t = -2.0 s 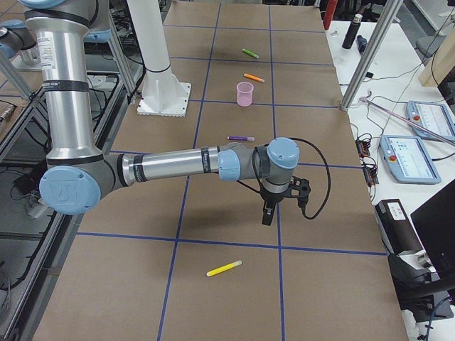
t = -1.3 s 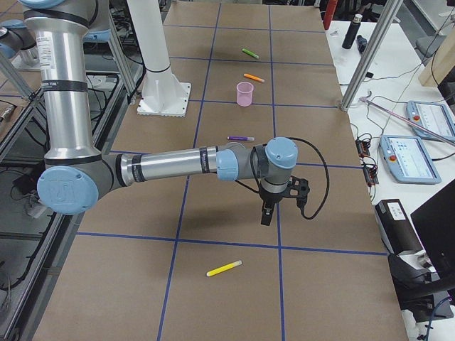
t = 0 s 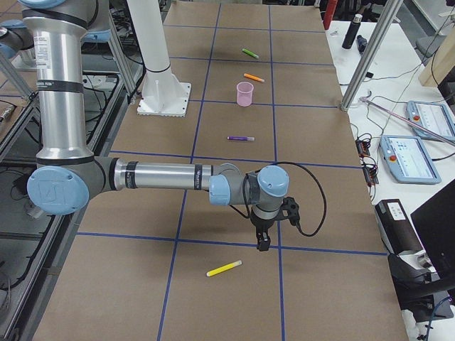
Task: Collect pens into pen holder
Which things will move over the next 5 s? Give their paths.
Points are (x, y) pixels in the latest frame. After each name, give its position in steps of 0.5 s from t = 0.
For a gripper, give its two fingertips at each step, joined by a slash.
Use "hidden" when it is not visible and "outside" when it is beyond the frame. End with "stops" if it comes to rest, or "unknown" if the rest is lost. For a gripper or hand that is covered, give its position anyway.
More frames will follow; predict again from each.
yellow pen: (224, 269) (224, 269) (224, 269) (224, 269) (224, 269) (224, 269) (224, 269) (224, 268) (225, 267) (232, 253) (247, 222)
robot's right gripper: (255, 224)/(259, 247) (246, 227)/(253, 249) (236, 241)/(243, 264) (232, 249)/(238, 271) (227, 254)/(232, 274) (225, 258)/(229, 275) (224, 260)/(228, 275) (224, 261)/(226, 274) (225, 264)/(226, 270) (229, 257)/(230, 261) (249, 228)/(249, 232)

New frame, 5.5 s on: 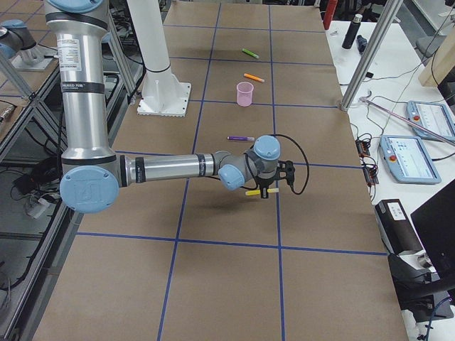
yellow pen: (262, 192) (264, 150) (266, 111) (264, 88) (256, 85) (248, 91) hidden hidden hidden hidden hidden
robot's left gripper: outside/(248, 2) (254, 7)/(250, 11) (255, 14)/(251, 19) (256, 20)/(252, 25) (257, 22)/(252, 27) (257, 29)/(252, 34) (256, 38)/(250, 44) (252, 48)/(245, 53) (254, 49)/(245, 54) (258, 53)/(250, 58) (256, 55)/(253, 56)
robot's right gripper: (263, 193)/(263, 196) (268, 142)/(267, 145) (267, 104)/(266, 107) (264, 86)/(264, 88) (256, 81)/(255, 84) (252, 83)/(252, 86) (251, 77)/(249, 89) (254, 92)/(252, 104) (256, 106)/(254, 118) (257, 112)/(256, 124) (258, 112)/(256, 125)

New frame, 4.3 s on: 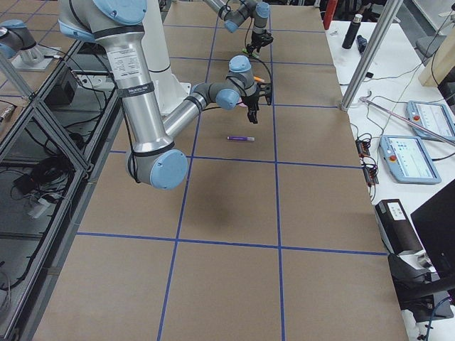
green pen: (250, 53) (250, 53) (254, 52) (257, 51) (257, 55) (252, 64) hidden hidden hidden hidden hidden
robot's left gripper: (257, 52)/(249, 57) (257, 54)/(252, 57) (255, 53)/(254, 54) (261, 52)/(260, 53) (260, 58)/(259, 59) (255, 70)/(253, 71) (256, 74)/(254, 76) (257, 78)/(255, 80) (256, 79)/(252, 83) (262, 67)/(254, 76) (273, 52)/(269, 61)
robot's right gripper: (257, 111)/(256, 123) (257, 113)/(256, 125) (258, 110)/(256, 123) (260, 112)/(258, 125) (262, 120)/(261, 133) (261, 124)/(260, 136) (262, 125)/(260, 137) (262, 127)/(260, 139) (262, 128)/(261, 140) (258, 125)/(257, 137) (247, 123)/(245, 134)

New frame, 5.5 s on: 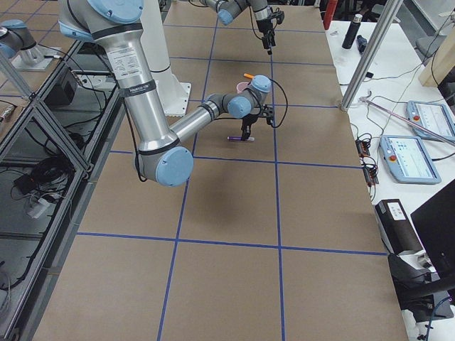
purple pen: (241, 139) (241, 139) (241, 139) (241, 139) (241, 138) (243, 135) (247, 118) (251, 101) (255, 83) (251, 87) (247, 92)
robot's left gripper: (273, 47)/(270, 55) (273, 46)/(269, 54) (273, 47)/(269, 54) (272, 47)/(269, 55) (272, 47)/(269, 55) (272, 47)/(269, 54) (271, 46)/(268, 53) (266, 41)/(263, 48) stops
robot's right gripper: (243, 130)/(243, 140) (245, 131)/(245, 140) (243, 133)/(243, 142) (242, 136)/(242, 141) (242, 137)/(242, 142) (244, 135)/(244, 137) (253, 110)/(253, 112) (257, 88)/(257, 91) (257, 82)/(256, 85) (252, 83)/(251, 85) (251, 82)/(249, 88)

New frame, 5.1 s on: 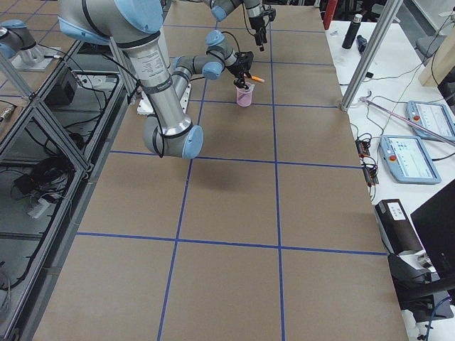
robot's left gripper: (265, 43)/(262, 51) (271, 54)/(267, 63) (273, 63)/(266, 72) (265, 65)/(258, 72) (261, 67)/(253, 75) (257, 71)/(250, 79) (257, 74)/(250, 81) (256, 76)/(251, 81) (255, 78)/(254, 79) (262, 71)/(261, 73) (267, 69)/(265, 70)
robot's right gripper: (250, 81)/(248, 88) (260, 90)/(257, 104) (268, 123)/(269, 138) (269, 144)/(270, 161) (268, 155)/(269, 173) (269, 158)/(269, 176) stops

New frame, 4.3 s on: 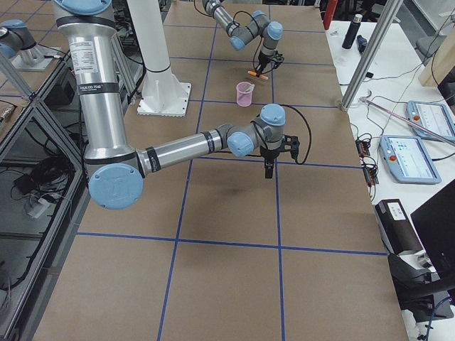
orange pen: (258, 75) (258, 75) (259, 74) (259, 74) (254, 80) (249, 87) (245, 93) stops
robot's left gripper: (260, 74)/(258, 76) (266, 69)/(265, 71) (265, 68)/(264, 69) (260, 74)/(258, 75) (253, 79)/(251, 81) (252, 79)/(247, 82) (250, 66)/(242, 73) (258, 47)/(252, 52) (269, 18)/(265, 23) (266, 4)/(264, 11) (256, 7)/(255, 13)
robot's right gripper: (268, 160)/(268, 177) (268, 161)/(268, 178) (268, 161)/(268, 179) (268, 162)/(268, 179) (268, 164)/(268, 182) (268, 165)/(268, 183) (269, 166)/(268, 183) (277, 172)/(275, 190) (280, 184)/(275, 204) (266, 197)/(262, 220) (261, 201)/(259, 224)

